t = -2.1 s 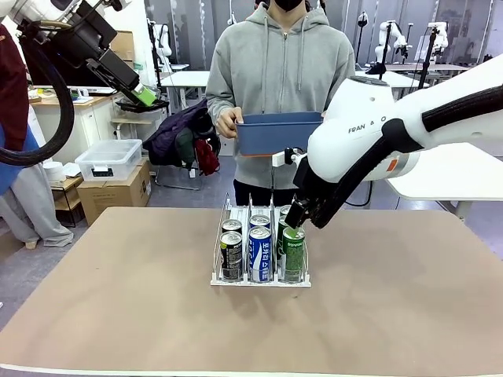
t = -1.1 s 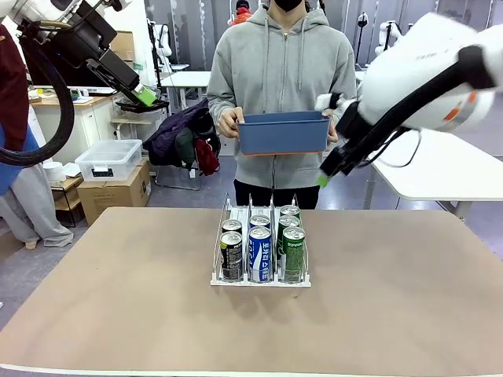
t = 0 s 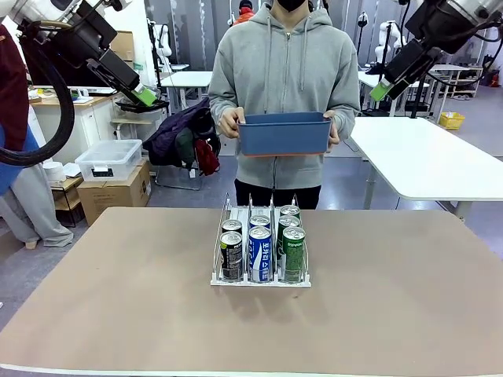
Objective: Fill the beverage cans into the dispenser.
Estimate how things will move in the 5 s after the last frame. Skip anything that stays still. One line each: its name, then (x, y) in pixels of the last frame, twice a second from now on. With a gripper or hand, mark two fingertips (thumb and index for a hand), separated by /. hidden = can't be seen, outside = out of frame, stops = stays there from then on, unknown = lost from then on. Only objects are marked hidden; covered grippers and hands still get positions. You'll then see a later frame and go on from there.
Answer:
blue Pocari Sweat can: hidden hidden hidden hidden (251, 68) (225, 71) (186, 106) (191, 107) (196, 110) (195, 111) (192, 112)
blue plastic bin: (284, 134) (282, 133) (280, 132) (280, 131) (281, 129) (278, 128) (272, 127) (270, 131) (275, 134) (278, 135) (280, 135)
hand on the left: (244, 123)/(237, 130) (253, 121)/(253, 125) (262, 119)/(269, 120) (258, 106)/(270, 105) (246, 84)/(261, 85) (218, 77)/(227, 80) (199, 100)/(175, 117) (205, 103)/(178, 116) (210, 105)/(184, 117) (210, 107)/(182, 119) (208, 108)/(179, 121)
hand on the right: (325, 115)/(329, 140) (322, 114)/(327, 139) (319, 113)/(324, 139) (319, 113)/(323, 139) (321, 113)/(324, 139) (318, 112)/(322, 138) (311, 111)/(316, 137) (309, 114)/(315, 140) (316, 119)/(320, 145) (319, 120)/(324, 146) (322, 120)/(327, 147)
robot's left gripper: (151, 105)/(140, 102) (151, 105)/(140, 102) (151, 105)/(140, 102) (151, 105)/(140, 102) (151, 105)/(140, 102) (151, 105)/(140, 102) (151, 105)/(140, 102) (151, 105)/(140, 102) (151, 105)/(140, 102) (151, 105)/(140, 102) (164, 97)/(148, 90)
robot's right gripper: (390, 97)/(374, 98) (397, 81)/(380, 83) (408, 70)/(389, 73) (410, 74)/(389, 78) (410, 70)/(390, 73) stops

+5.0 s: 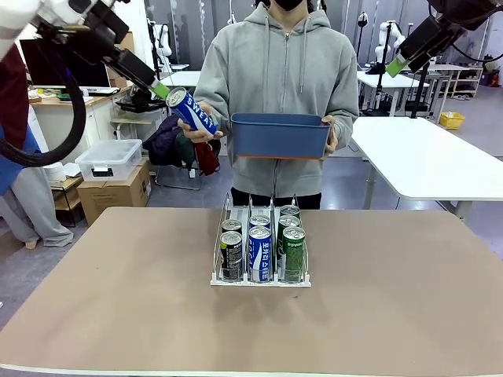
blue Pocari Sweat can: (192, 112) (194, 114) (194, 117) (192, 119) stops
hand on the left: (208, 108)/(179, 121) (209, 109)/(180, 122) (209, 111)/(180, 125) (208, 113)/(178, 126) (209, 115)/(178, 128) (210, 117)/(179, 129) (209, 116)/(178, 129) (209, 115)/(178, 128) (209, 115)/(178, 127) (208, 113)/(178, 128) (213, 113)/(192, 129)
robot's left gripper: (164, 97)/(148, 90) (184, 110)/(166, 100) (190, 119)/(172, 109) (195, 116)/(177, 105) (195, 116)/(182, 108) (190, 117)/(184, 113) (190, 119)/(179, 111) stops

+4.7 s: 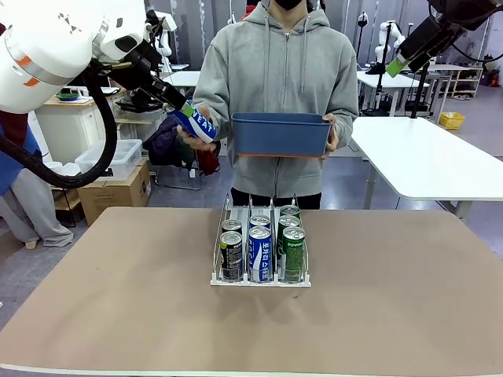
blue Pocari Sweat can: (193, 122) (193, 123) (191, 128) (184, 149) (177, 171) (172, 184) (178, 194) (206, 219) (236, 240) (247, 248) (247, 251)
blue plastic bin: (281, 134) (274, 133) (269, 133) (276, 133) (282, 133) (284, 133) (282, 132) (287, 132) (290, 133) stops
hand on the left: (207, 112)/(178, 128) (217, 113)/(201, 130) (226, 113)/(221, 132) (234, 114)/(227, 135) (241, 115)/(234, 137) (244, 115)/(237, 138) (242, 113)/(236, 137) (246, 113)/(239, 138) (249, 114)/(242, 136) (251, 115)/(244, 136) (253, 114)/(246, 138)
hand on the right: (323, 118)/(327, 145) (316, 117)/(320, 143) (311, 116)/(316, 141) (317, 116)/(322, 142) (323, 117)/(328, 142) (325, 116)/(330, 142) (323, 115)/(329, 141) (327, 115)/(332, 141) (329, 117)/(334, 142) (331, 117)/(336, 143) (333, 118)/(338, 143)
robot's left gripper: (191, 115)/(179, 109) (191, 116)/(179, 109) (191, 116)/(179, 109) (188, 125)/(176, 118) (178, 156)/(165, 146) (175, 175)/(162, 165) (182, 184)/(167, 175) (213, 211)/(197, 200) (243, 244)/(229, 225) (246, 248)/(234, 229) (247, 253)/(233, 234)

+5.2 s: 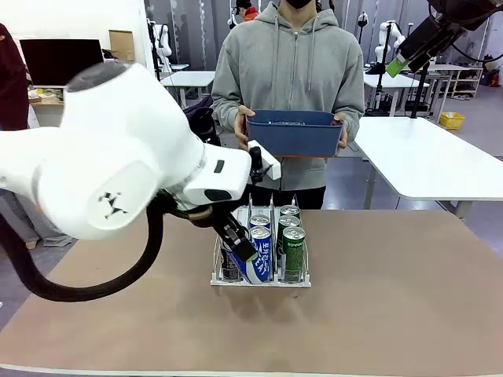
blue Pocari Sweat can: (248, 253) (248, 259) (248, 259) (248, 260) (252, 257) (257, 255) (259, 250) (259, 245) stops
blue Pocari Sweat can: (260, 254) (260, 254) (260, 254) (260, 254) (260, 254) (261, 251) (262, 245) (262, 242) stops
robot's left gripper: (250, 258)/(237, 238) (254, 268)/(242, 248) (251, 264)/(238, 245) (251, 265)/(238, 247) (258, 262)/(246, 243) (262, 262)/(250, 244) (264, 255)/(251, 238) (274, 245)/(260, 230) (273, 235)/(259, 221) (271, 237)/(256, 223) (271, 238)/(255, 227)

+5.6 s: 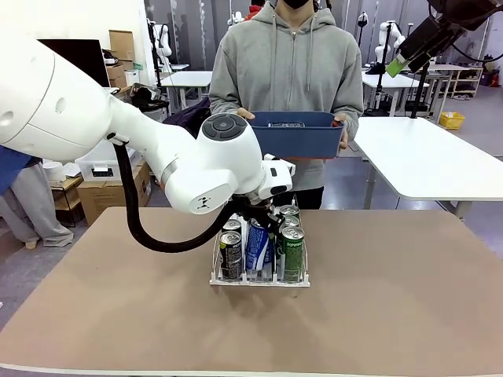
robot's left gripper: (271, 236)/(255, 227) (273, 235)/(256, 226) (273, 240)/(256, 232) (275, 242)/(254, 232) (275, 231)/(247, 218) (273, 231)/(244, 216) (273, 231)/(244, 216) (262, 181)/(235, 172) (233, 129)/(210, 124) (206, 118)/(183, 114) (185, 107)/(167, 103)

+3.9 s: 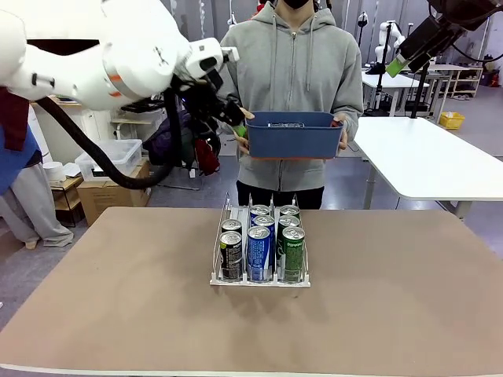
black beverage can: (286, 131) hidden hidden hidden hidden (271, 98) (226, 79) (209, 90) (208, 98) (204, 101) (202, 104)
blue plastic bin: (293, 135) (292, 134) (291, 132) (290, 130) (287, 132) (286, 130) (284, 129) (284, 129) (286, 130) (287, 132) (290, 131)
hand on the left: (253, 117)/(248, 143) (252, 115)/(246, 141) (251, 113)/(245, 139) (251, 111)/(244, 137) (266, 118)/(276, 119) (267, 92)/(274, 108) (229, 90)/(235, 99) (225, 91)/(198, 104) (225, 96)/(197, 110) (222, 100)/(194, 113) (218, 102)/(191, 116)
hand on the right: (333, 119)/(340, 144) (332, 118)/(338, 143) (331, 117)/(336, 142) (329, 115)/(335, 141) (327, 112)/(333, 137) (326, 116)/(330, 142) (324, 115)/(328, 141) (322, 117)/(328, 142) (327, 116)/(332, 142) (329, 120)/(332, 147) (333, 119)/(336, 146)
robot's left gripper: (241, 135)/(217, 129) (211, 119)/(189, 114) (187, 108)/(167, 104) (185, 108)/(171, 104) (185, 107)/(171, 103) (185, 107)/(171, 104) stops

